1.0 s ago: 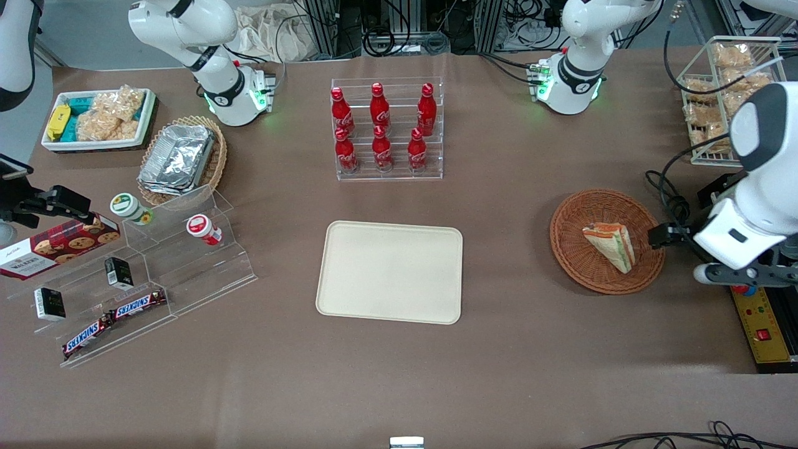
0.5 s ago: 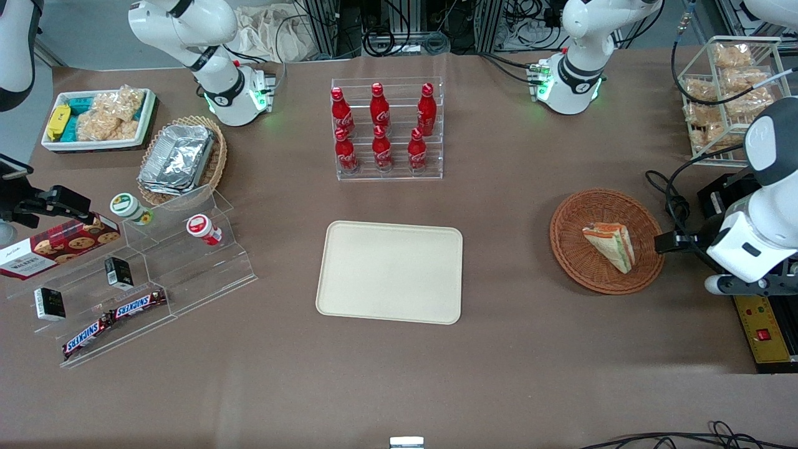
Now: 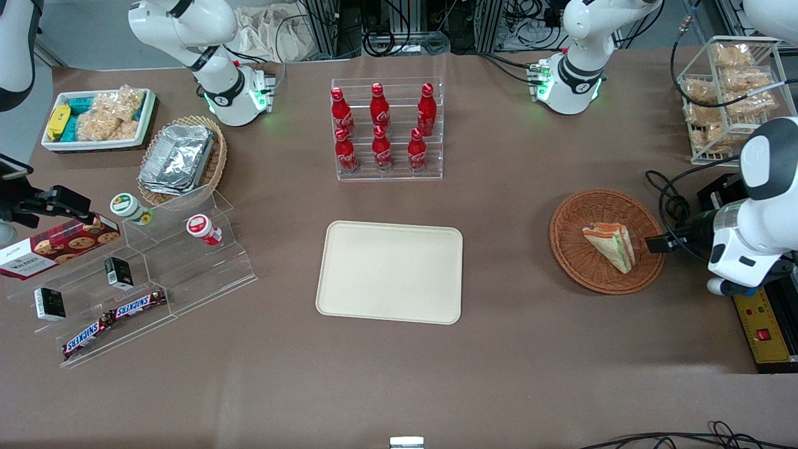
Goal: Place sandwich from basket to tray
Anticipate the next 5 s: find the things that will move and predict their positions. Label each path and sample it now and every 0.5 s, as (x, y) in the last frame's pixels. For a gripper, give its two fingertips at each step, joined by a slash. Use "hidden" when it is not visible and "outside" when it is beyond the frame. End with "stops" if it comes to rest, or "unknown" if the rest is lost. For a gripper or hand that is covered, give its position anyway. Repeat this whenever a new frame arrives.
wrapped triangular sandwich: (611, 244) (611, 244) (611, 244) (611, 244) (611, 244) (611, 244) (613, 246) (627, 249) (620, 248) (539, 254) hidden
gripper: (650, 249)/(686, 236) (634, 254)/(661, 237) (626, 257)/(649, 238) (623, 256)/(645, 236) (618, 253)/(639, 234) (610, 251)/(630, 233) (611, 251)/(624, 238) (627, 250)/(631, 246) (640, 244)/(646, 243) (533, 245)/(540, 245) (459, 255)/(465, 255)

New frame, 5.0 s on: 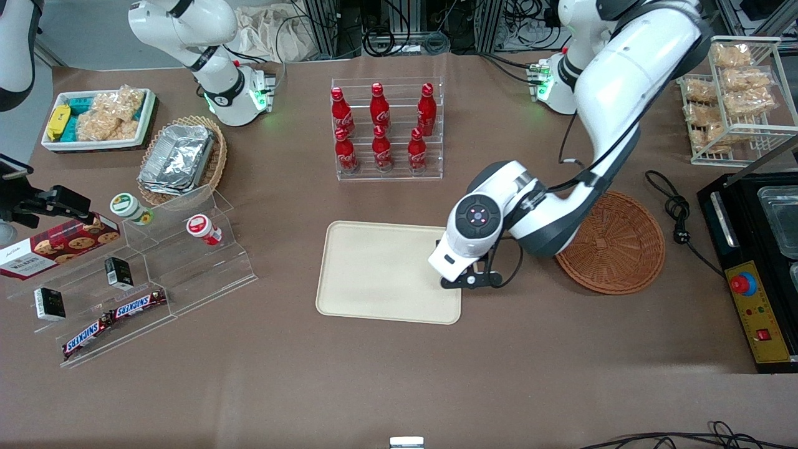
gripper: (459, 255)/(465, 255) (444, 260)/(449, 260) (440, 267)/(445, 266) (434, 270)/(445, 270) (427, 275)/(461, 273) (478, 277)/(517, 269) (532, 270)/(571, 257) (559, 256)/(598, 244) (582, 228)/(624, 218) (604, 212)/(648, 201) (627, 227)/(672, 221)

